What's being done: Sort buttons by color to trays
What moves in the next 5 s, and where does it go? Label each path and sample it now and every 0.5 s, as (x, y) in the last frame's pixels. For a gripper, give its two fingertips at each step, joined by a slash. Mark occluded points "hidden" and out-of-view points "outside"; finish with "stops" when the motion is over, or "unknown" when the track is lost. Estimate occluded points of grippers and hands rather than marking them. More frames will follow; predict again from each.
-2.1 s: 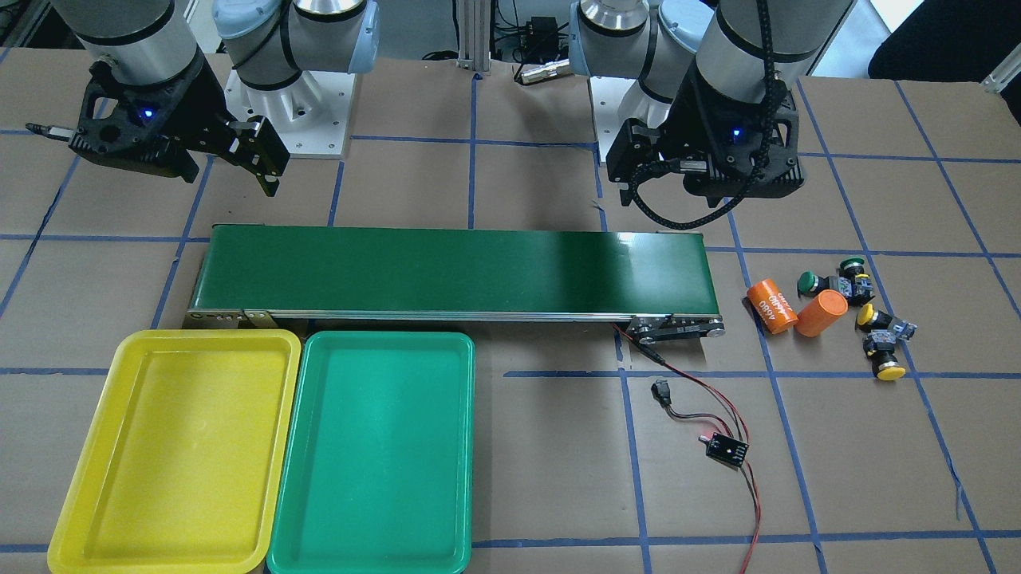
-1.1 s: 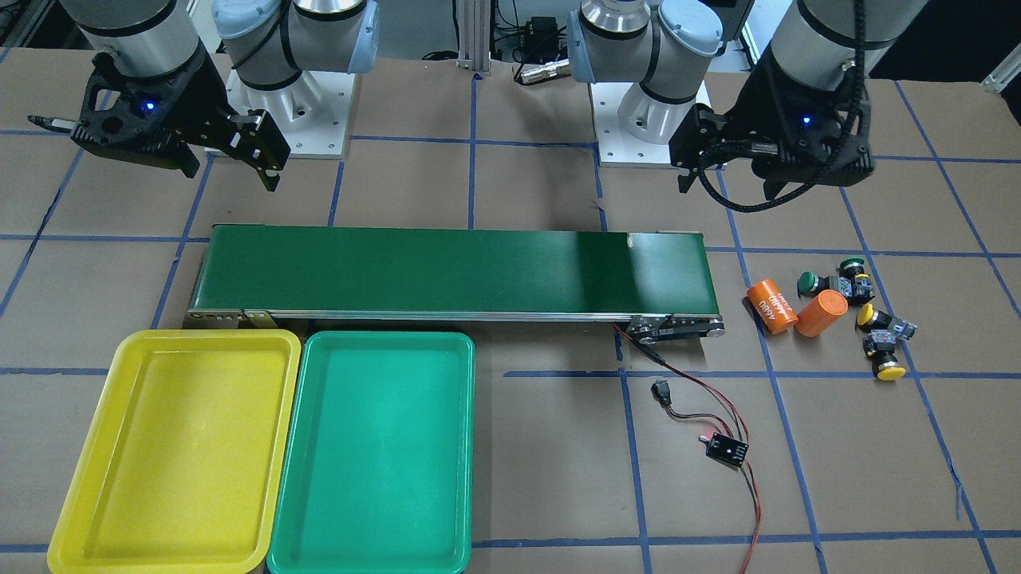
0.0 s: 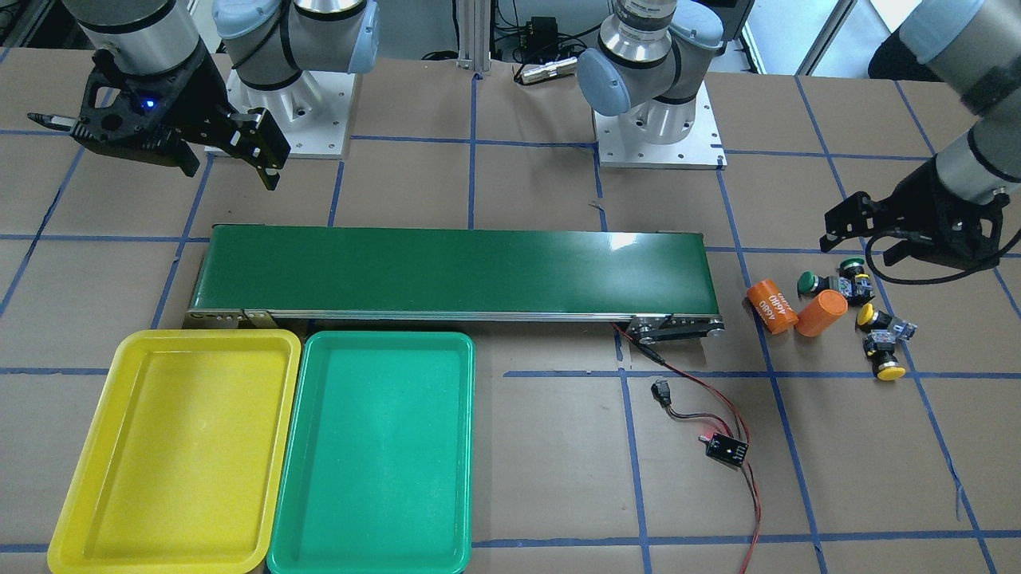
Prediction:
plain orange cylinder: (822, 312) (822, 312) (822, 312) (822, 312) (822, 312) (797, 296) (756, 281) (712, 266) (677, 254) (666, 252) (655, 249)
orange cylinder marked 4680: (771, 306) (771, 306) (771, 306) (771, 306) (771, 306) (759, 310) (749, 312) (739, 314) stops
robot's left gripper: (879, 261)/(821, 248) (863, 297)/(810, 287) (852, 305)/(804, 296) (845, 312)/(805, 304) (841, 309)/(815, 304) (824, 292)/(797, 287) (763, 263)/(733, 259) (713, 244)/(684, 240) (716, 242)/(671, 237) (751, 253)/(694, 248) (781, 290)/(726, 294)

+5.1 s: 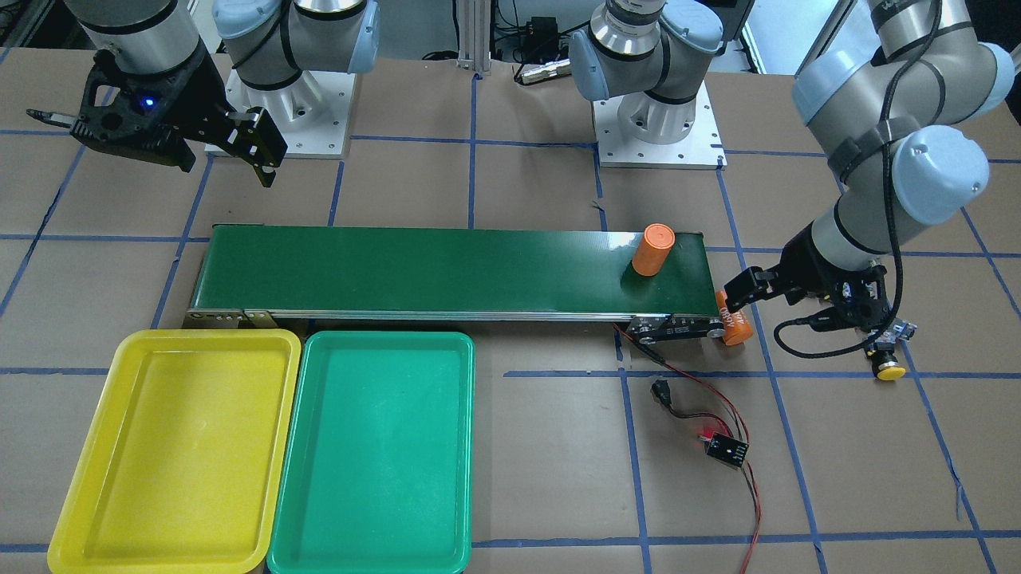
plain orange cylinder: (653, 249) (641, 249) (629, 249) (618, 248) (606, 247) (595, 247) (583, 247) (570, 247) (557, 247) (545, 247) (533, 247)
orange cylinder marked 4680: (732, 316) (732, 316) (732, 316) (732, 316) (732, 316) (736, 317) (733, 309) (720, 289) (707, 269) (692, 259) (673, 260)
robot's left gripper: (783, 299)/(730, 306) (784, 324)/(739, 341) (767, 331)/(726, 349) (755, 330)/(720, 344) (747, 325)/(714, 338) (742, 328)/(719, 336) (769, 339)/(744, 347) (776, 311)/(747, 308) (739, 277)/(718, 253) (678, 284)/(668, 255) (662, 279)/(653, 250)

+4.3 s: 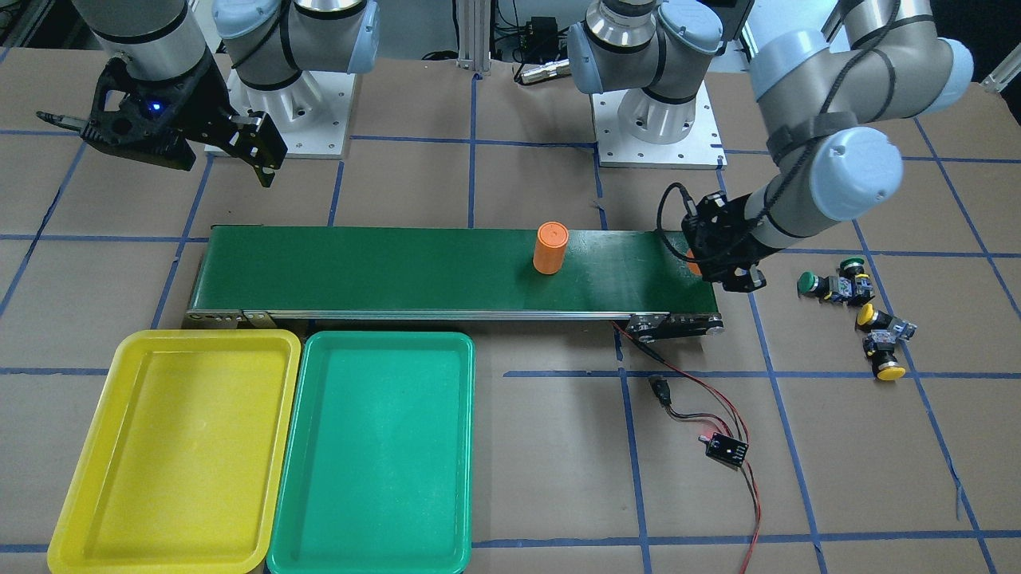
plain orange cylinder: (550, 247) (538, 247) (526, 247) (514, 247) (502, 247) (489, 247) (477, 247) (464, 247) (451, 247) (440, 247) (428, 247)
orange cylinder marked 4680: (700, 258) (681, 259) (662, 261) (646, 265) (639, 275) (622, 260) (609, 258) (597, 256) (584, 254) (572, 254) (561, 254)
green push button: (825, 285) (825, 285) (825, 285) (825, 285) (825, 285) (825, 285) (827, 287) (829, 289) (831, 290) (814, 284) (771, 277)
robot's left gripper: (707, 275)/(694, 246) (665, 282)/(657, 254) (664, 282)/(648, 237) (697, 293)/(671, 247) (769, 297)/(742, 251) (809, 295)/(791, 248) (828, 295)/(816, 250) (828, 314)/(819, 274) (833, 314)/(827, 289) (835, 310)/(829, 289) (778, 301)/(770, 277)
robot's right gripper: (267, 181)/(194, 166) (267, 181)/(194, 166) (266, 181)/(194, 165) (266, 180)/(194, 165) (269, 182)/(198, 167) (284, 196)/(217, 182) (297, 203)/(234, 190) (316, 209)/(255, 198) (324, 212)/(265, 202) (328, 222)/(271, 213) (343, 240)/(287, 231)

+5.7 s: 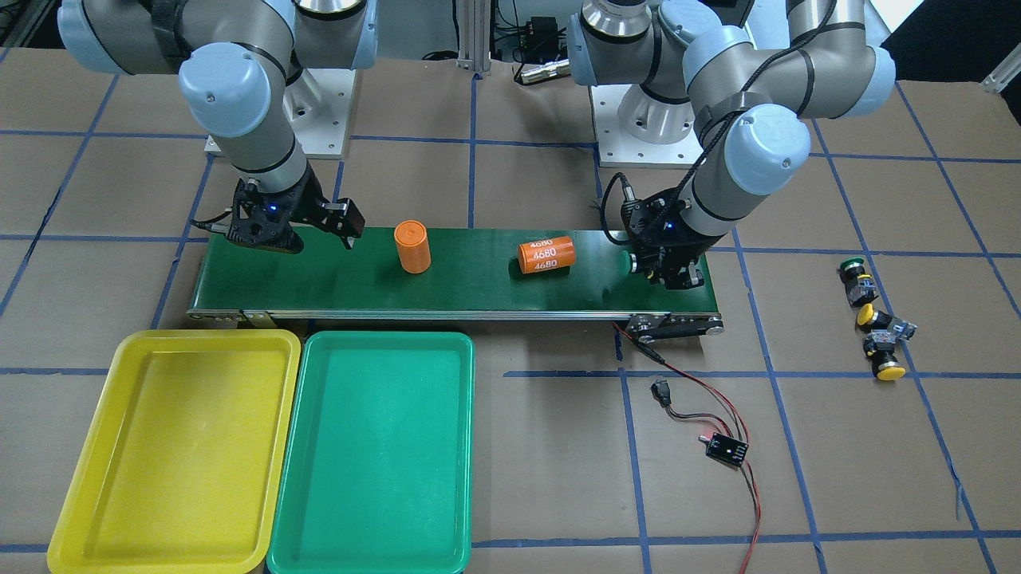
plain orange cylinder: (412, 246) (400, 246) (388, 246) (378, 246) (370, 246) (374, 254) (381, 266) (370, 263) (358, 263) (345, 262) (333, 262)
orange cylinder marked 4680: (546, 254) (536, 259) (526, 264) (516, 267) (504, 264) (491, 263) (478, 263) (466, 263) (454, 263) (442, 263) (430, 263)
green push button: (653, 263) (638, 264) (624, 265) (610, 266) (598, 266) (586, 266) (574, 266) (562, 266) (550, 266) (539, 266) (527, 266)
yellow push button: (884, 356) (884, 356) (884, 356) (884, 356) (884, 356) (884, 356) (884, 356) (884, 356) (834, 339) (773, 318) (713, 298)
robot's left gripper: (656, 280)/(647, 257) (656, 278)/(642, 244) (741, 288)/(710, 240) (840, 286)/(796, 246) (898, 307)/(845, 278) (921, 344)/(868, 328) (900, 357)/(855, 348) (891, 359)/(864, 353) (883, 358)/(862, 352) (829, 337)/(808, 325) (730, 306)/(712, 287)
robot's right gripper: (348, 244)/(291, 236) (348, 243)/(292, 235) (348, 243)/(292, 235) (349, 236)/(293, 228) (349, 230)/(294, 222) (349, 233)/(293, 224) (348, 233)/(292, 225) (341, 234)/(284, 225) (325, 226)/(262, 216) (323, 224)/(259, 215) (298, 226)/(232, 213)

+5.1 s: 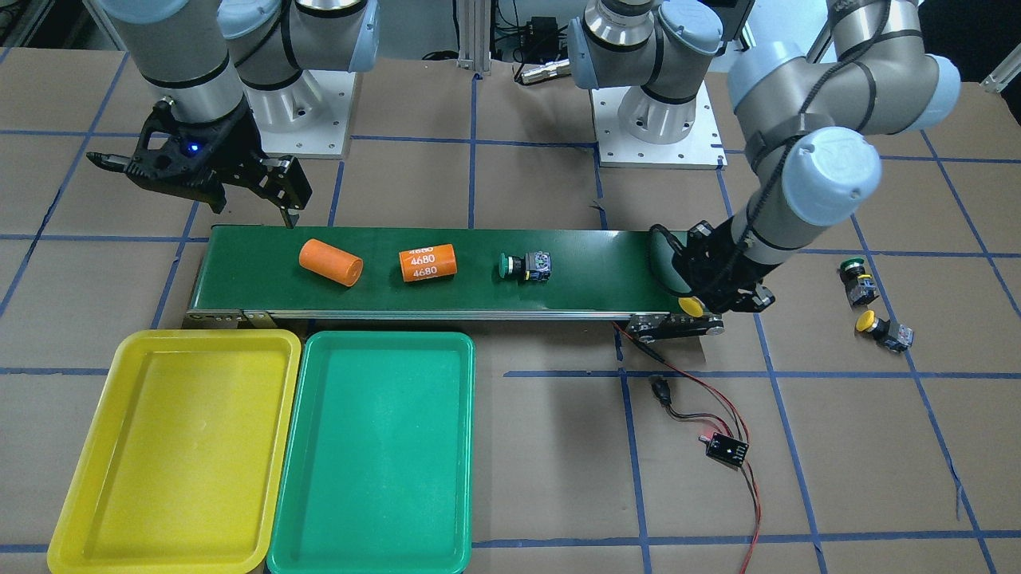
plain orange cylinder: (330, 262) (317, 262) (304, 262) (291, 262) (277, 261) (263, 260) (250, 260) (236, 260) (222, 260) (208, 260) (193, 258)
orange cylinder marked 4680: (428, 263) (414, 263) (401, 262) (388, 262) (375, 262) (362, 262) (348, 262) (334, 262) (320, 262) (307, 262) (296, 262)
green push button: (525, 266) (512, 266) (500, 266) (487, 266) (474, 266) (461, 266) (448, 266) (436, 266) (423, 266) (409, 266) (397, 265)
yellow push button: (700, 293) (670, 287) (639, 281) (609, 274) (595, 274) (582, 274) (569, 274) (557, 274) (544, 274) (531, 274) (519, 274)
robot's left gripper: (709, 298)/(693, 279) (649, 272)/(641, 251) (622, 278)/(616, 252) (659, 296)/(640, 247) (759, 316)/(734, 264) (837, 334)/(826, 284) (893, 353)/(889, 306) (896, 368)/(897, 324) (892, 366)/(893, 325) (884, 360)/(885, 321) (888, 353)/(887, 320)
robot's right gripper: (290, 223)/(224, 208) (277, 209)/(224, 177) (274, 202)/(234, 163) (270, 206)/(241, 161) (279, 206)/(258, 158) (303, 207)/(288, 159) (315, 211)/(305, 161) (320, 217)/(309, 167) (329, 226)/(321, 176) (354, 242)/(344, 194) (361, 254)/(352, 206)

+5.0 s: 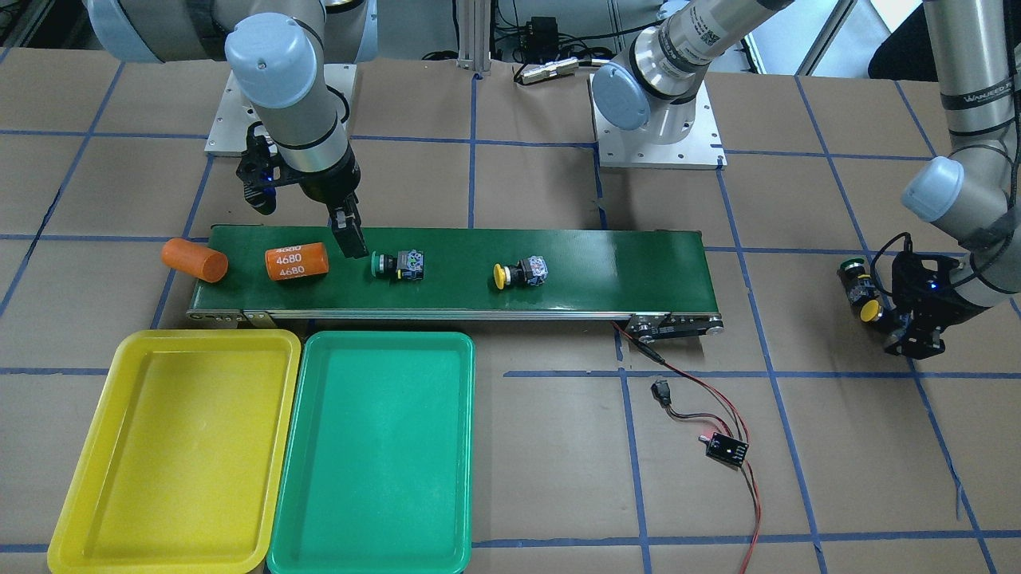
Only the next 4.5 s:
plain orange cylinder: (195, 258) (177, 258) (160, 258) (147, 258) stops
orange cylinder marked 4680: (297, 262) (285, 262) (272, 262) (260, 261) (246, 261) (232, 260) (220, 259) (209, 258) (172, 284) (137, 309)
green push button: (397, 265) (386, 262) (375, 260) (365, 264) (357, 286) (350, 309) (355, 345) (364, 385) (368, 400) (370, 408)
yellow push button: (520, 274) (509, 274) (497, 274) (485, 274) (473, 273) (461, 273) (450, 273) (439, 273) (428, 273) (418, 273)
yellow push button: (889, 319) (874, 325) (859, 330) (826, 328) (740, 297) (654, 267) (613, 262) (587, 264) (572, 271) (562, 277)
robot's left gripper: (888, 353)/(887, 319) (892, 346)/(891, 330) (889, 354)/(887, 337) (833, 348)/(830, 329) (756, 316)/(751, 297) (668, 278)/(664, 260) (609, 260)/(606, 243) (619, 277)/(610, 239) (710, 289)/(686, 243) (819, 279)/(778, 237)
robot's right gripper: (361, 253)/(352, 205) (370, 267)/(362, 219) (376, 273)/(368, 225) (376, 269)/(371, 236) (370, 268)/(367, 246) (360, 304)/(357, 280) (372, 365)/(368, 341) (375, 402)/(371, 378) (368, 409)/(361, 356) (349, 319)/(342, 263)

